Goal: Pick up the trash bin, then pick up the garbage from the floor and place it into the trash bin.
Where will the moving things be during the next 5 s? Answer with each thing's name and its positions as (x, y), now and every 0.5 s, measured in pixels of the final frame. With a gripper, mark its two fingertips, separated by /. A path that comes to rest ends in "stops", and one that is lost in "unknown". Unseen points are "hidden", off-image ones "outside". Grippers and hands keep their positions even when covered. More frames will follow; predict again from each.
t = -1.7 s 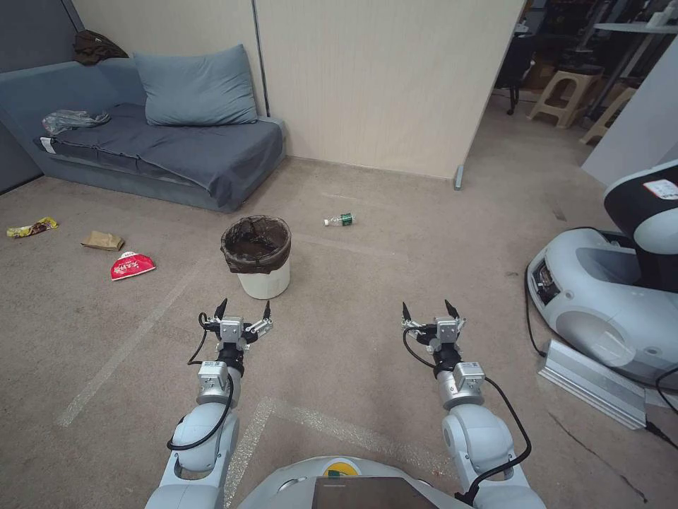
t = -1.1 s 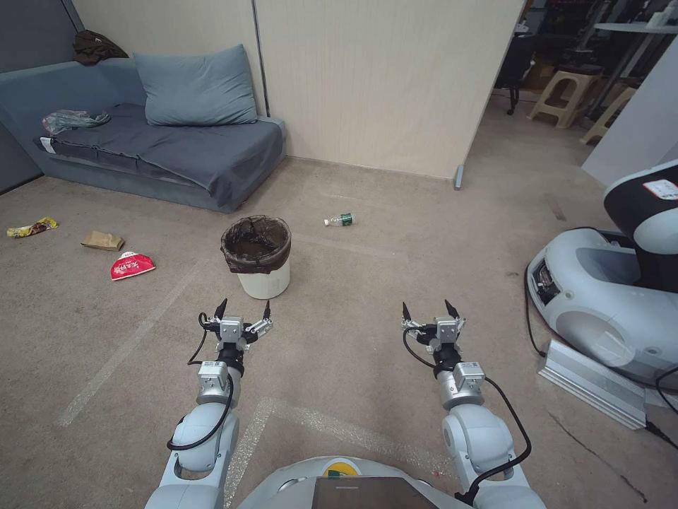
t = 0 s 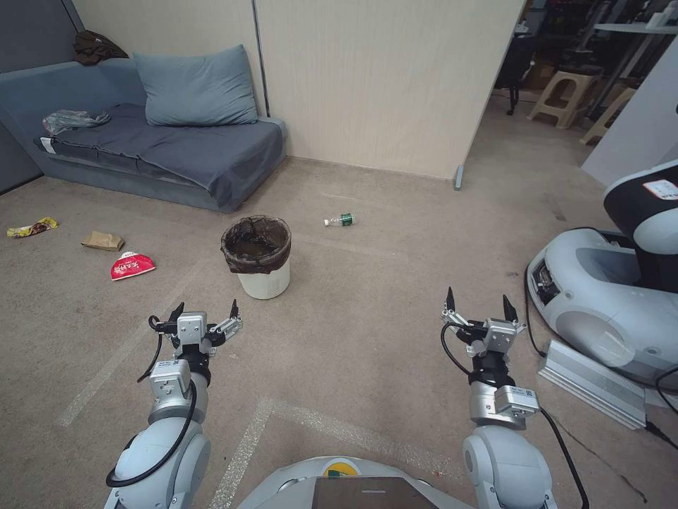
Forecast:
white trash bin with dark liner: (256, 257) (256, 257) (255, 261) (252, 272) (249, 284) (246, 297) (240, 315) (232, 341) (225, 362) stops
clear plastic bottle with green label: (340, 221) (340, 221) (340, 223) (341, 230) (342, 238) (342, 246) (343, 256) (345, 271) (345, 282) stops

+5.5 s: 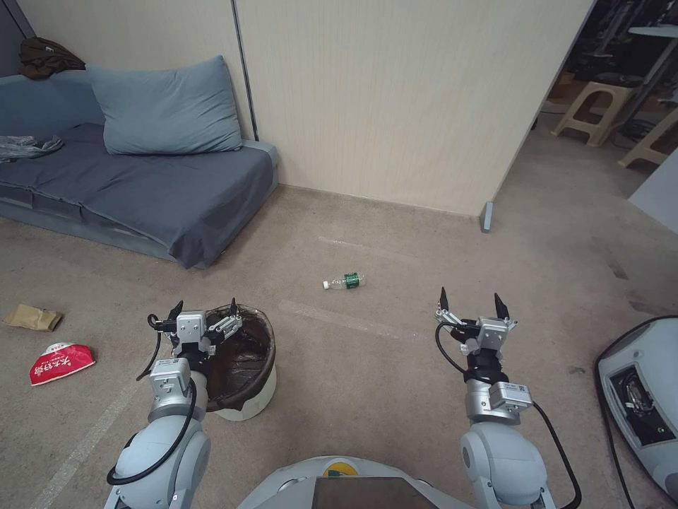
white trash bin with dark liner: (225, 362) (225, 362) (225, 362) (225, 362) (225, 362) (225, 362) (225, 362) (221, 363) (226, 362) (233, 353) (233, 325)
robot's left gripper: (184, 301)/(235, 297) (176, 302)/(228, 298) (126, 307)/(182, 298) (126, 316)/(181, 307) (146, 329)/(197, 320) (156, 347)/(203, 338) (158, 356)/(204, 345) (165, 364)/(209, 352) (180, 357)/(203, 351) (190, 343)/(194, 342) (188, 301)/(190, 301)

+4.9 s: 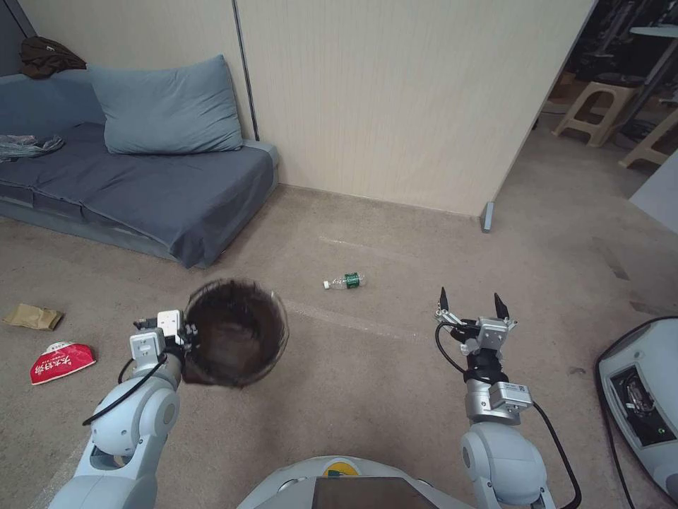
white trash bin with dark liner: (233, 333) (232, 294) (258, 295) (271, 301) (270, 302) (268, 300) (267, 299) (266, 297) (263, 295) (260, 297) (256, 298)
clear plastic bottle with green label: (345, 282) (345, 282) (345, 282) (345, 282) (346, 290) (347, 305) (348, 324) (349, 347) (351, 360) stops
robot's left gripper: (190, 314)/(191, 313) (184, 265)/(185, 265) (221, 262)/(222, 262) (229, 270)/(231, 270) (228, 268)/(230, 268) (227, 266)/(228, 266) (226, 265)/(227, 265) (225, 263)/(226, 263) (222, 261)/(224, 261) (218, 262)/(220, 262) (211, 265)/(212, 265)

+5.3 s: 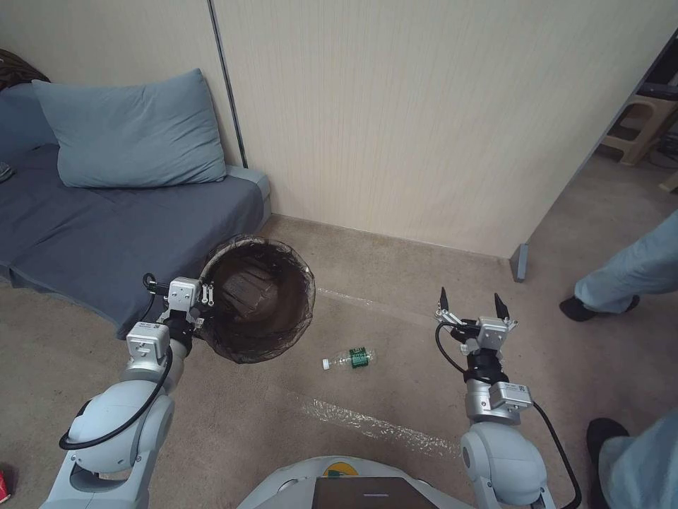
robot's right gripper: (495, 295)/(444, 288) (495, 295)/(444, 288) (494, 294)/(444, 288) (481, 285)/(434, 286) (448, 277)/(408, 286) (438, 282)/(404, 296) (396, 292)/(368, 308) (375, 297)/(350, 316) (343, 309)/(324, 336) (350, 321)/(334, 350) (354, 325)/(338, 355)

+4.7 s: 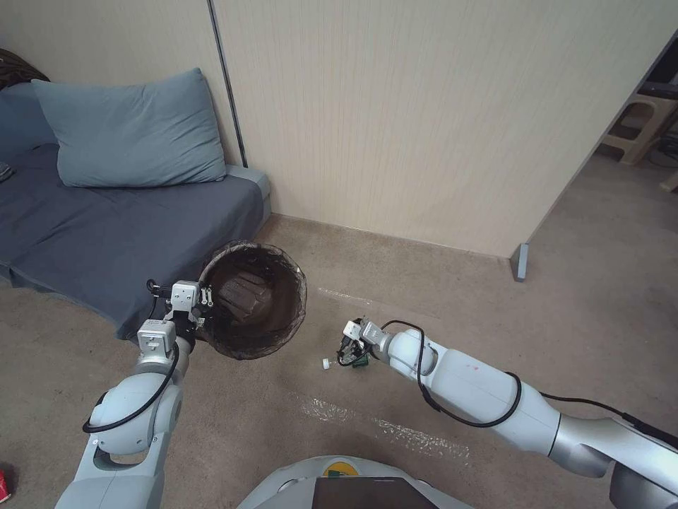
clear plastic bottle with green label: (351, 360) (351, 360) (351, 360) (351, 360) (349, 359) (349, 358) (351, 358) (342, 345) (342, 348) (347, 315) (371, 285)
robot's right gripper: (353, 320)/(336, 350) (355, 328)/(340, 358) (355, 340)/(341, 370) (361, 345)/(349, 375) (370, 343)/(359, 373) (368, 339)/(357, 368) (372, 338)/(361, 364) (365, 335)/(360, 346) (365, 336)/(360, 347) (371, 310)/(364, 321) (408, 281)/(397, 291)

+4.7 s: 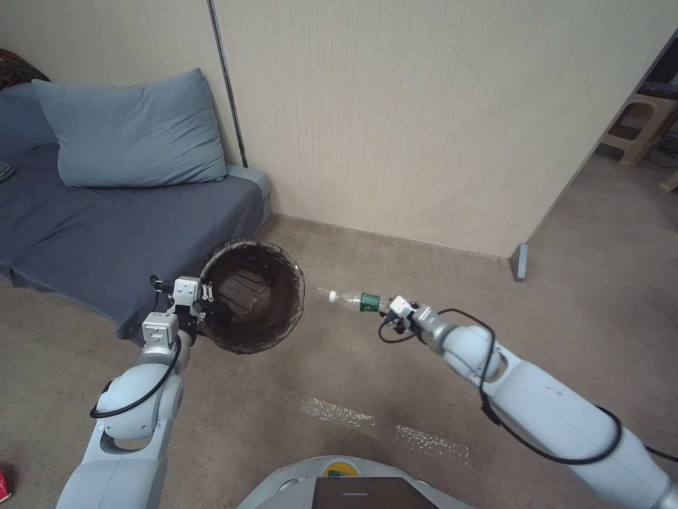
white trash bin with dark liner: (250, 297) (250, 301) (250, 302) (253, 302) (250, 301) (250, 299) (256, 297) (262, 297) (265, 297) stops
clear plastic bottle with green label: (361, 302) (380, 269) (356, 238) (304, 237) (269, 269) (247, 294) (256, 293) (259, 288) (266, 315) (268, 323) (269, 324)
robot's left gripper: (209, 268)/(210, 268) (210, 271)/(211, 271) (210, 275)/(211, 275) (212, 275)/(214, 275) (211, 275)/(212, 275) (209, 270)/(210, 270) (215, 266)/(217, 266) (220, 267)/(221, 267) (225, 269)/(226, 269) stops
robot's right gripper: (390, 296)/(381, 306) (413, 271)/(401, 281) (399, 238)/(385, 250) (370, 229)/(357, 244) (286, 272)/(274, 286) (287, 294)/(276, 306) (295, 296)/(285, 307) (293, 288)/(277, 304) (301, 274)/(272, 298) (311, 246)/(277, 264) (430, 226)/(390, 232)

